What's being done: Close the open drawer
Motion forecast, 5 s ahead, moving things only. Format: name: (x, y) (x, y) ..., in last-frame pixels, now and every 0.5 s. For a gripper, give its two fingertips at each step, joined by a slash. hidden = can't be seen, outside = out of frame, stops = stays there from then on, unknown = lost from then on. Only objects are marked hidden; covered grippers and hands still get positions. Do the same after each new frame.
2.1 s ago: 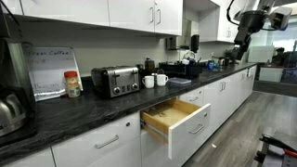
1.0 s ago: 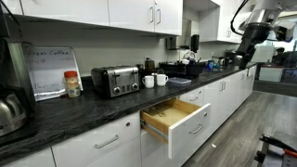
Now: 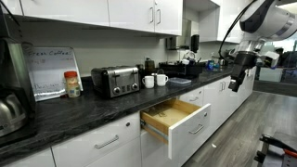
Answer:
white-fronted wooden drawer: (176, 124) (176, 124) (176, 124) (176, 124) (176, 124) (176, 124) (176, 124) (176, 124) (175, 123) (172, 122) (170, 120)
gripper: (234, 91)/(232, 89) (231, 104)/(229, 103) (226, 120)/(225, 122) (219, 127)/(217, 135) (215, 123)/(210, 132) (211, 115)/(201, 122) (214, 116)/(202, 122) (208, 117)/(196, 123) (204, 117)/(191, 123) (198, 113)/(185, 118) (194, 109)/(181, 114)

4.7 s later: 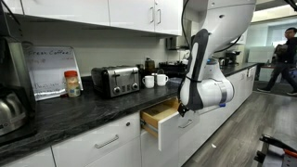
white-fronted wooden drawer: (170, 121) (170, 120) (169, 120) (168, 119) (166, 118) (165, 117) (163, 116) stops
gripper: (195, 110)/(183, 115) (194, 110)/(181, 114) (197, 114)/(185, 120) (194, 115)/(183, 121) (187, 113)/(176, 118) (184, 112)/(173, 117) (181, 111)/(171, 116) (179, 110)/(169, 115) (180, 109)/(170, 115) (183, 104)/(173, 108) (192, 101)/(181, 104)

